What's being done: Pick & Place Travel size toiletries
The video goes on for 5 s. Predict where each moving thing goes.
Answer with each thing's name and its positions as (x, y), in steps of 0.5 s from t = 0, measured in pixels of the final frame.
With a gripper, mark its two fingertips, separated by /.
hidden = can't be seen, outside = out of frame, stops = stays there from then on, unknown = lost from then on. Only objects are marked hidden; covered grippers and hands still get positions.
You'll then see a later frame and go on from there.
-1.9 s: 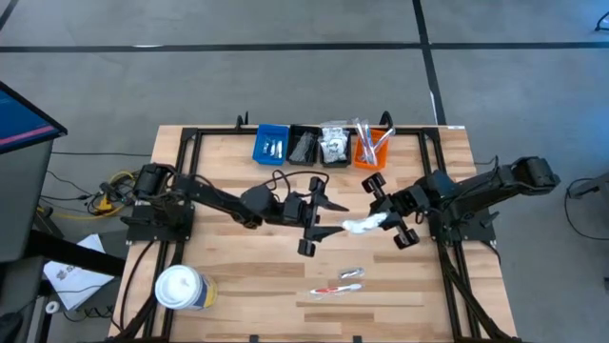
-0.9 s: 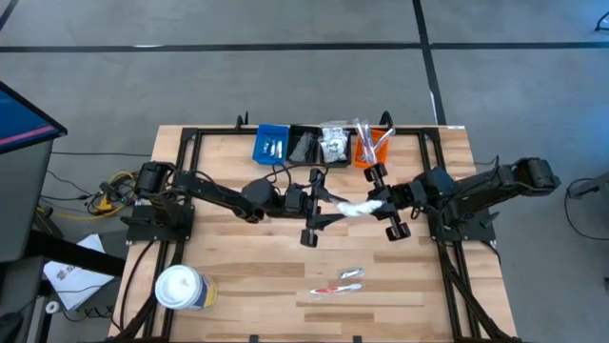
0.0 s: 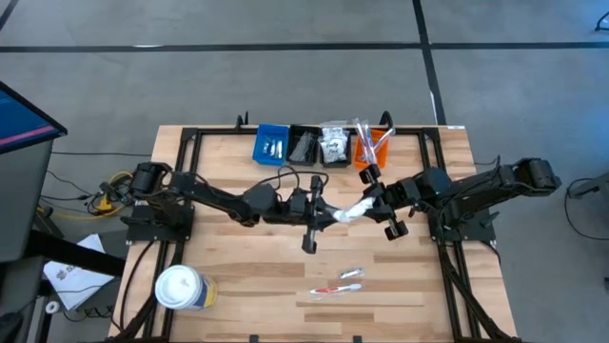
white and clear plastic packet: (352, 212) (338, 215) (333, 219) (321, 235) (320, 243) (322, 243) (324, 246) (332, 229) (345, 181) (360, 199) (355, 204)
robot's left gripper: (350, 215)/(350, 215) (330, 216)/(330, 216) (318, 224)/(318, 224) (311, 245)/(311, 245) (314, 253)/(314, 253) (315, 252)/(315, 252) (315, 251)/(315, 251) (315, 246)/(316, 253) (319, 212)/(324, 223) (319, 193)/(322, 206) (320, 187)/(322, 202)
robot's right gripper: (359, 211)/(356, 205) (363, 216)/(356, 202) (358, 221)/(351, 207) (334, 225)/(330, 214) (324, 238)/(319, 224) (321, 253)/(313, 239) (318, 248)/(316, 244) (323, 224)/(323, 224) (349, 171)/(349, 171) (369, 186)/(369, 186) (369, 195)/(369, 195)

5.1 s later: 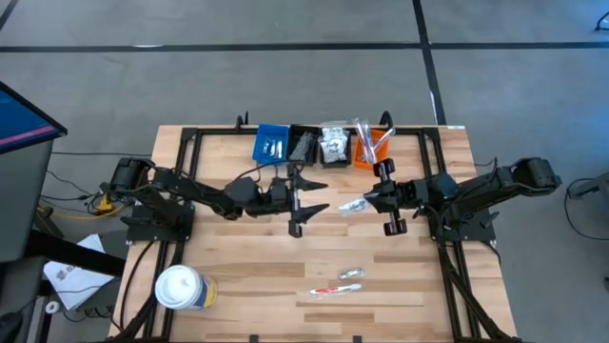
white and clear plastic packet: (354, 205) (349, 201) (346, 200) (343, 201) (335, 209) (326, 219) (326, 214) (331, 198) (335, 151) stops
robot's left gripper: (327, 188)/(329, 205) (339, 191)/(340, 213) (344, 194)/(345, 210) (343, 202)/(343, 203) (323, 212)/(323, 213) (322, 217)/(322, 218) (322, 215)/(322, 215) (319, 205)/(321, 209) (305, 192)/(307, 197) stops
robot's right gripper: (366, 195)/(366, 195) (361, 189)/(361, 189) (359, 190)/(359, 190) (358, 192)/(358, 190) (349, 193)/(348, 178) (338, 214)/(335, 199) (334, 212)/(333, 203) (338, 184)/(338, 184) (346, 141)/(346, 141) stops

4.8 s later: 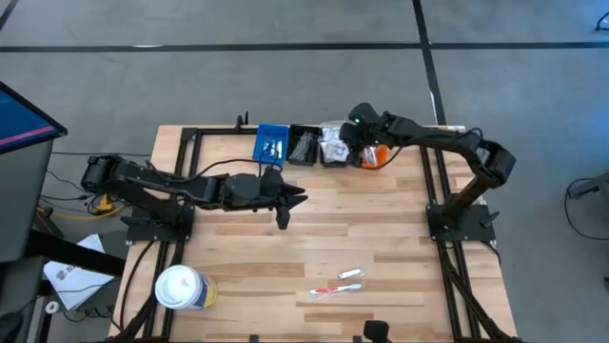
silver nail clipper: (351, 273) (351, 273) (351, 273) (351, 273) (351, 273) (351, 273) (351, 273) (351, 273) (350, 275) (345, 271) (339, 264)
robot's right gripper: (345, 141)/(345, 141) (341, 146)/(341, 146) (340, 150)/(340, 150) (332, 148)/(333, 140) (337, 168)/(338, 152) (363, 238)/(358, 224) (369, 257)/(367, 247) (363, 266)/(359, 255) (358, 274)/(354, 259) (352, 269)/(349, 257) (347, 262)/(347, 261)

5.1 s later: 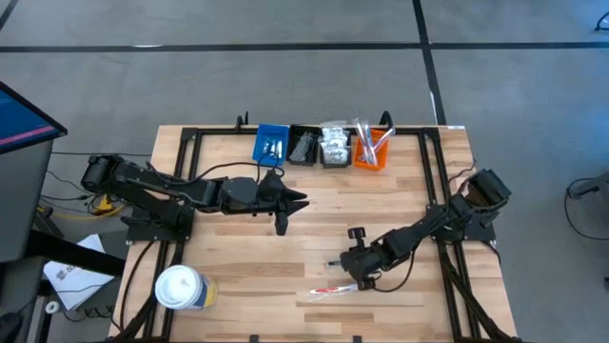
silver nail clipper: (338, 263) (335, 264) (336, 264) (335, 263) (334, 264) (331, 255) (336, 245) (336, 238) (324, 235) (323, 231) (321, 227)
robot's left gripper: (307, 197)/(309, 203) (307, 197)/(309, 203) (307, 197)/(309, 203) (307, 197)/(309, 203) (307, 197)/(309, 203) (306, 198)/(308, 203) (310, 199)/(311, 207) (318, 236)/(317, 246) (321, 221)/(320, 244) (325, 214)/(324, 235) (324, 220)/(323, 234)
robot's right gripper: (346, 261)/(346, 260) (345, 262)/(345, 262) (340, 274)/(339, 264) (338, 275)/(337, 257) (336, 265)/(336, 263) (334, 261)/(334, 259) (339, 244)/(339, 241) (336, 244)/(336, 240) (324, 234)/(324, 230) (324, 230)/(324, 226) (321, 230)/(321, 225)

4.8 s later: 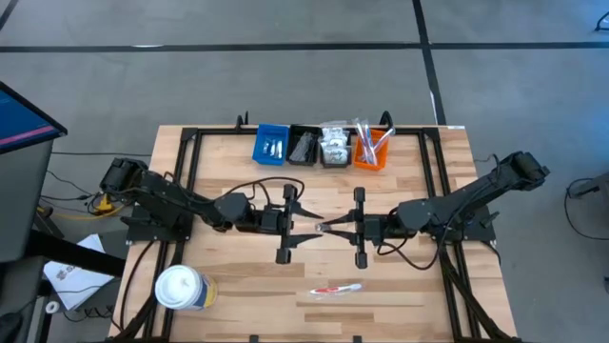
silver nail clipper: (323, 228) (320, 227) (317, 226) (317, 229) (318, 229) (317, 219) (311, 195) (293, 170) (269, 148) (266, 151) hidden
robot's left gripper: (324, 220)/(323, 235) (324, 223)/(323, 231) (325, 220)/(323, 235) (325, 218)/(323, 237) (324, 227)/(324, 231) (325, 221)/(325, 225) (323, 201)/(324, 205) (299, 149)/(301, 152) (278, 140)/(280, 141) (275, 145)/(278, 146) (274, 128)/(286, 135)
robot's right gripper: (324, 230)/(324, 226) (317, 227)/(317, 222) (317, 228)/(317, 224) (319, 230)/(319, 226) (319, 231)/(319, 226) (319, 234)/(319, 218) (320, 219)/(325, 199) (329, 194)/(339, 178) (327, 205)/(335, 188) (327, 205)/(335, 188) (330, 217)/(336, 200)

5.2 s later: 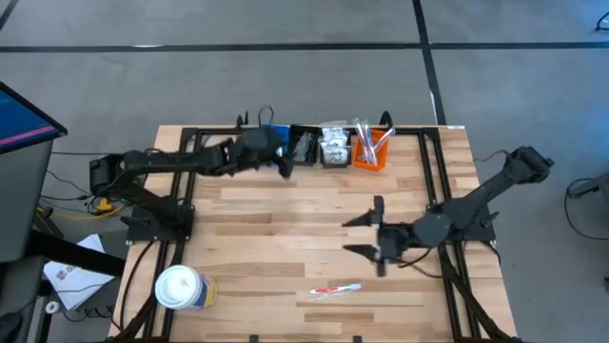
wrapped red and white toothbrush: (336, 290) (336, 290) (336, 290) (337, 291) (340, 308) (341, 312) (341, 312) (339, 310) (333, 302) (327, 294) (322, 288)
robot's left gripper: (287, 141)/(297, 150) (312, 217)/(314, 229) (336, 270)/(335, 282) (334, 285)/(333, 299) (337, 284)/(336, 292) (339, 286)/(339, 286) (341, 275)/(341, 275) (333, 269)/(333, 269) (323, 268)/(323, 268) (320, 272)/(320, 272) (318, 274)/(318, 274)
robot's right gripper: (341, 243)/(341, 223) (369, 261)/(362, 243) (369, 264)/(364, 246) (375, 229)/(377, 211) (379, 230)/(380, 212) (378, 244)/(376, 226) (379, 290)/(370, 276) (376, 315)/(376, 315) (366, 319)/(366, 319) (342, 290)/(342, 290) (330, 288)/(330, 288)

